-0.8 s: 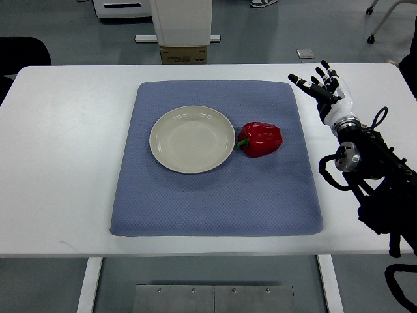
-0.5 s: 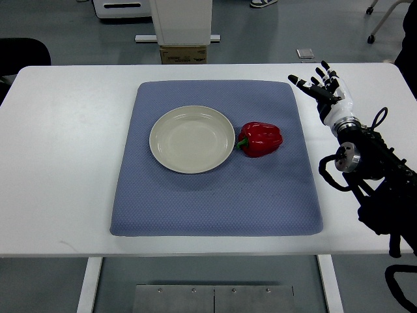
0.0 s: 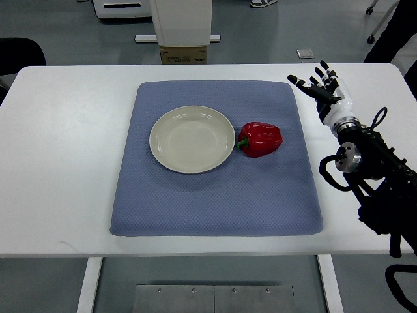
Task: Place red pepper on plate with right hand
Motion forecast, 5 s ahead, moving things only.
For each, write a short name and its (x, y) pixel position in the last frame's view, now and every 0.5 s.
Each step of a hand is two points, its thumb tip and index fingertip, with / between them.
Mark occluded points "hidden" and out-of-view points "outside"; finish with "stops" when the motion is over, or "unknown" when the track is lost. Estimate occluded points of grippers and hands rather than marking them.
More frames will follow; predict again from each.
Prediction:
right robot hand: (289, 77)/(323, 62) (291, 70)/(324, 54) (286, 74)/(319, 53) (281, 78)/(313, 52) (274, 86)/(302, 54) (259, 114)/(265, 67) (247, 138)/(235, 81) (251, 149)/(234, 98) (255, 156)/(234, 111) (257, 156)/(236, 119) (257, 155)/(240, 123)

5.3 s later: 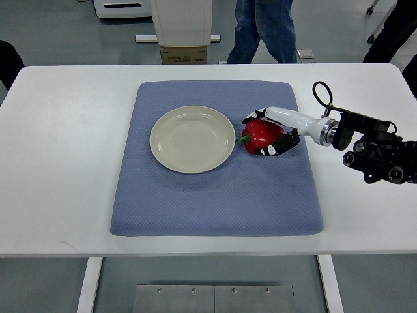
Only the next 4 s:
red bell pepper: (263, 136) (236, 108) (177, 128) (184, 137) (189, 137) (194, 138) stops
right robot hand: (257, 153)/(243, 122) (233, 125)/(215, 93) (173, 147)/(152, 114) (181, 154)/(163, 123) (185, 154)/(168, 116) (189, 153)/(173, 110) (182, 139)/(174, 82) (206, 103)/(223, 56) (246, 78)/(277, 47)

